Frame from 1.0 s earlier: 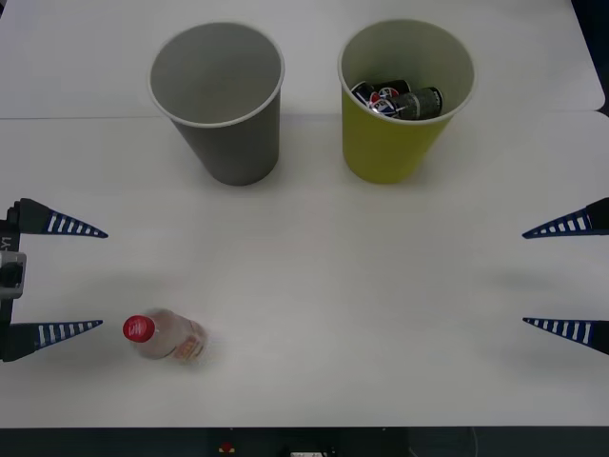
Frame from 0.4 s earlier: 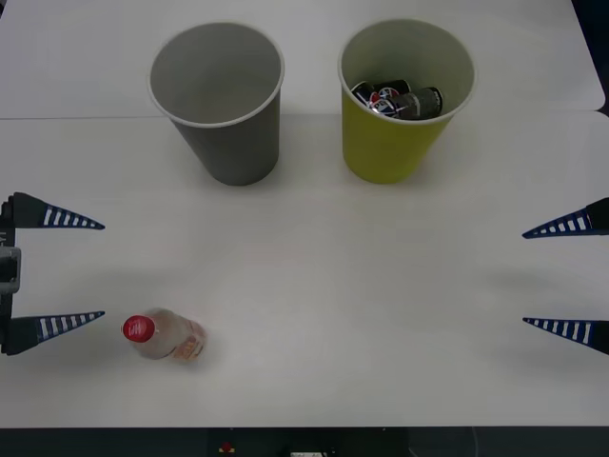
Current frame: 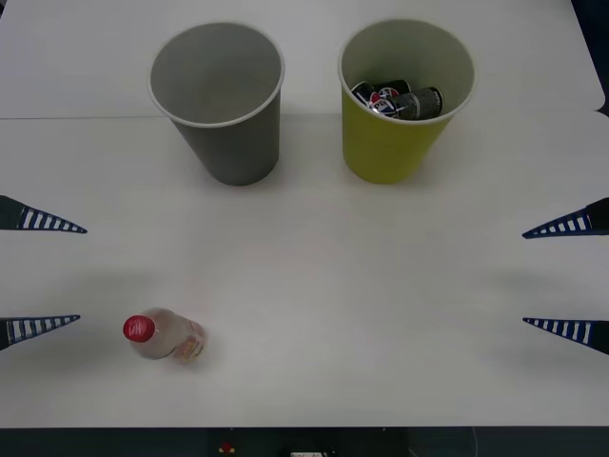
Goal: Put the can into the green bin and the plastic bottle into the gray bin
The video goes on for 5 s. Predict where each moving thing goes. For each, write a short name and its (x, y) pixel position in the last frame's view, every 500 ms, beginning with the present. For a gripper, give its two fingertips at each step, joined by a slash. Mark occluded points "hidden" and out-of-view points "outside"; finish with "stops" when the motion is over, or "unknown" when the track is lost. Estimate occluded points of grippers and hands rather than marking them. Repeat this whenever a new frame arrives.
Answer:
plastic bottle with red cap: (167, 335) (167, 335) (167, 335) (167, 335) (167, 335) (167, 335) (167, 335) (170, 329) (169, 314) (185, 295) (183, 250)
robot's left gripper: (74, 316)/(80, 238) (70, 343)/(84, 265) (85, 358)/(100, 283) (104, 366)/(119, 293) (146, 369)/(157, 300) (183, 375)/(191, 306) (188, 353)/(191, 324) (192, 344)/(194, 330) (186, 328)/(188, 313) (203, 312)/(204, 296) (213, 279)/(209, 264)

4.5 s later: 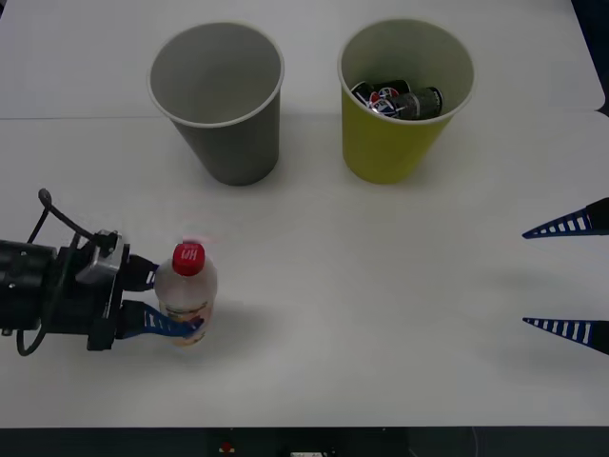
plastic bottle with red cap: (187, 294) (183, 247) (179, 200) (164, 108) (180, 33) (195, 15) (209, 33) (230, 107) (207, 118) (212, 125) (215, 128)
robot's left gripper: (205, 310)/(205, 295) (212, 276)/(208, 261) (198, 217)/(191, 204) (184, 128)/(177, 117) (195, 50)/(187, 42) (205, 30)/(196, 22) (208, 31)/(195, 19) (235, 48)/(198, 13) (195, 94)/(177, 44) (158, 172)/(153, 106) (120, 243)/(128, 169)

